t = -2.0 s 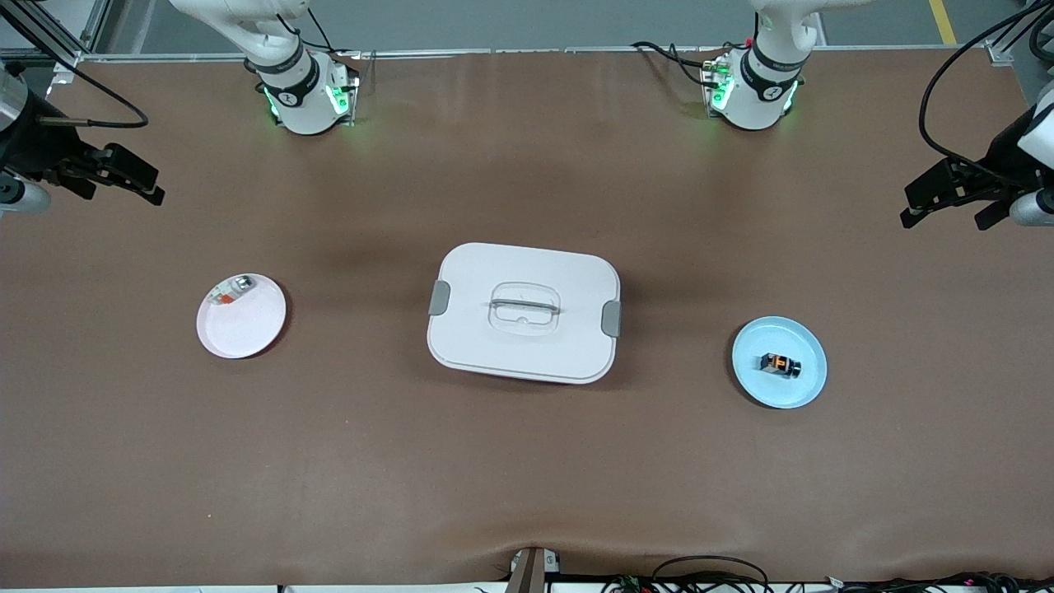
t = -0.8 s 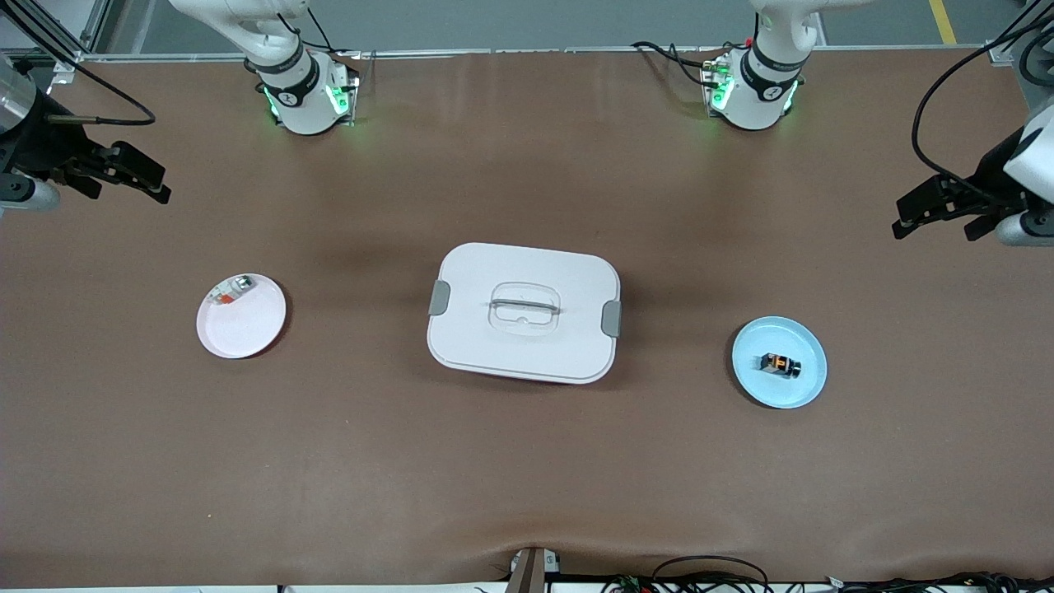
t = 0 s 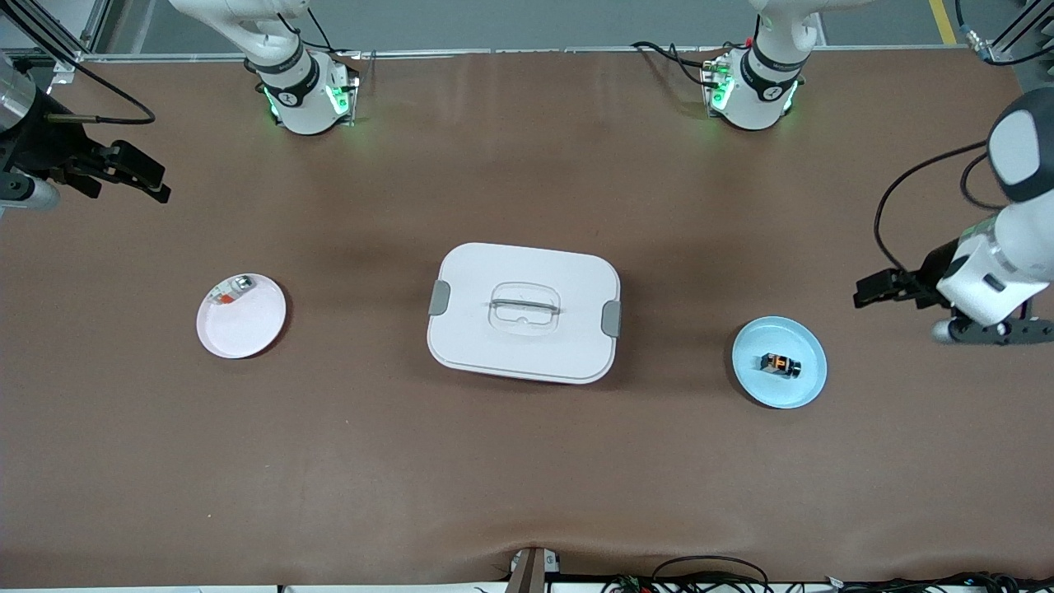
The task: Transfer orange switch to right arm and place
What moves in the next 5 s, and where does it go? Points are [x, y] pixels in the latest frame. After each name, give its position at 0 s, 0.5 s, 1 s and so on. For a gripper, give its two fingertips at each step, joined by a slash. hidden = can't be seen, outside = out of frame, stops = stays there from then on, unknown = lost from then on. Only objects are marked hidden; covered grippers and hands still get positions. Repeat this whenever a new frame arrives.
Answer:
orange and black switch: [781, 366] [781, 366] [781, 366] [781, 366] [781, 366] [781, 366] [779, 363] [783, 357] [793, 349] [800, 341] [771, 313]
robot's left gripper: [858, 304]/[915, 304] [827, 344]/[880, 349] [796, 357]/[844, 366] [776, 365]/[821, 374] [766, 358]/[810, 369] [762, 357]/[805, 368] [760, 358]/[803, 368] [765, 359]/[797, 367] [772, 357]/[805, 364] [793, 339]/[829, 342] [760, 307]/[799, 303]

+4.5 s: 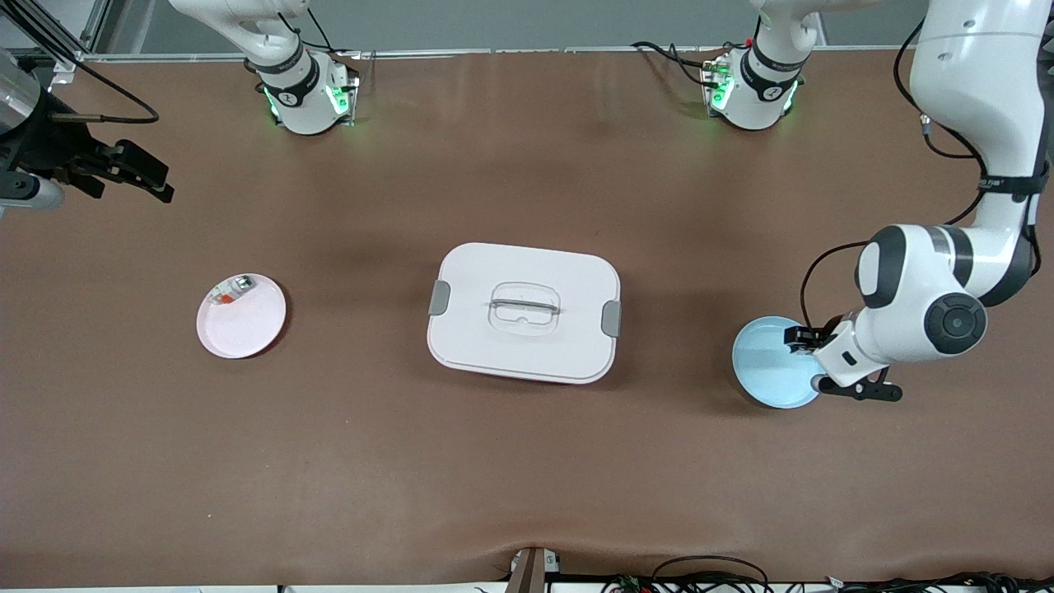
orange and black switch: [802, 343] [773, 315] [744, 288] [681, 242] [612, 192] [531, 170] [485, 184] [468, 192] [461, 192] stops
robot's left gripper: [792, 341]/[828, 345] [763, 309]/[801, 306] [731, 284]/[769, 271] [673, 234]/[706, 213] [593, 176]/[623, 152] [518, 166]/[541, 133] [470, 188]/[491, 152] [447, 195]/[468, 160] stops
robot's right gripper: [104, 192]/[168, 196] [97, 192]/[160, 197] [97, 191]/[159, 198] [105, 205]/[167, 212] [138, 197]/[198, 201] [230, 206]/[281, 197] [325, 211]/[364, 196] [386, 200]/[421, 182] [428, 164]/[461, 144] [427, 172]/[460, 152] [444, 190]/[478, 173]

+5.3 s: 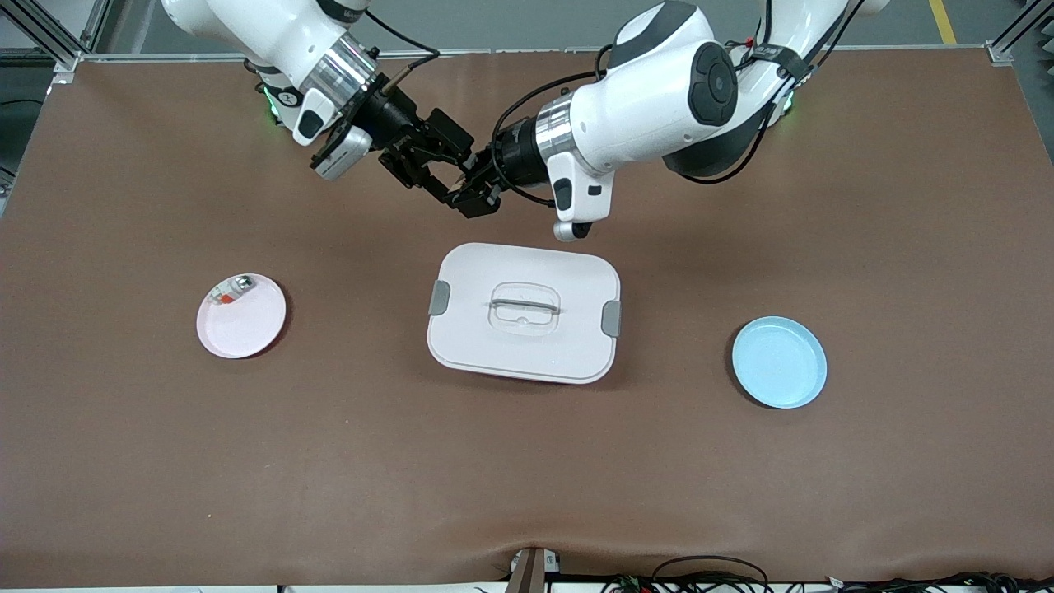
orange and black switch: [456, 193] [456, 193] [457, 191] [458, 189] [457, 195] [456, 215] [419, 241] [336, 252] [266, 257] [245, 271] [245, 292]
robot's left gripper: [448, 200]/[469, 165] [448, 200]/[470, 166] [448, 203]/[470, 168] [448, 204]/[470, 170] [448, 209]/[476, 163] [459, 219]/[485, 171] [511, 222]/[538, 174] [562, 246]/[591, 202] [647, 265]/[678, 222] [713, 267]/[753, 234] [759, 265]/[808, 247]
robot's right gripper: [448, 197]/[483, 181] [456, 201]/[488, 186] [468, 200]/[487, 190] [471, 201]/[487, 192] [472, 206]/[488, 199] [466, 221]/[485, 209] [428, 246]/[448, 232] [335, 257]/[354, 241] [252, 262]/[270, 243] [228, 278]/[242, 257] [230, 306]/[239, 284]

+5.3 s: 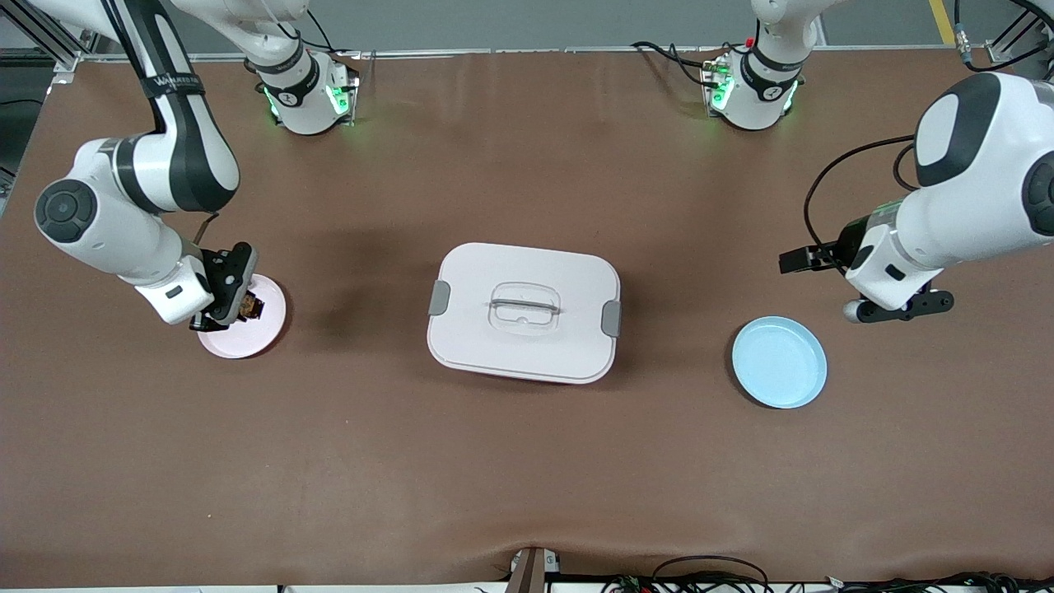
robot's left gripper: [784, 267]/[837, 259] [830, 285]/[885, 280] [868, 287]/[926, 281] [905, 274]/[968, 267] [902, 273]/[965, 266] [889, 275]/[954, 269] [886, 276]/[951, 269] [888, 274]/[953, 267] [899, 254]/[968, 248] [908, 242]/[977, 236] [908, 242]/[978, 236]
robot's right gripper: [240, 317]/[248, 296] [237, 317]/[244, 298] [244, 316]/[249, 298] [242, 320]/[247, 302] [246, 324]/[250, 306] [248, 329]/[252, 312] [249, 332]/[253, 314] [238, 343]/[248, 306] [231, 339]/[240, 298] [208, 322]/[229, 281] [175, 297]/[209, 261]

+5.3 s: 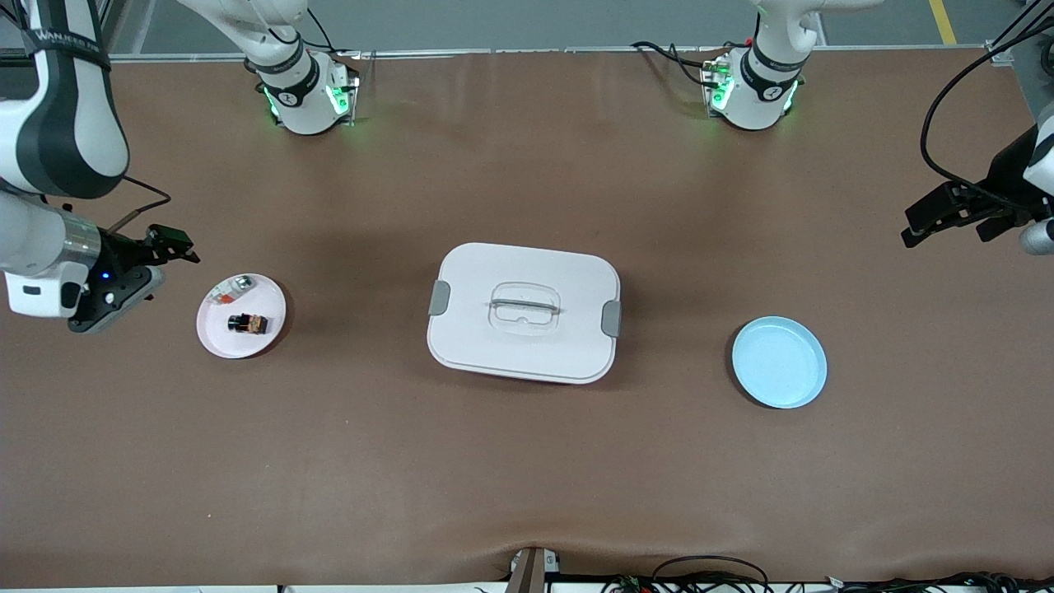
robot's right gripper: [152, 293]/[194, 259] [141, 271]/[195, 248] [131, 251]/[191, 238] [107, 247]/[170, 237] [96, 216]/[160, 207] [90, 213]/[155, 205] [108, 207]/[174, 204] [112, 204]/[174, 203] [102, 201]/[161, 204] [104, 195]/[163, 198] [110, 192]/[169, 195]

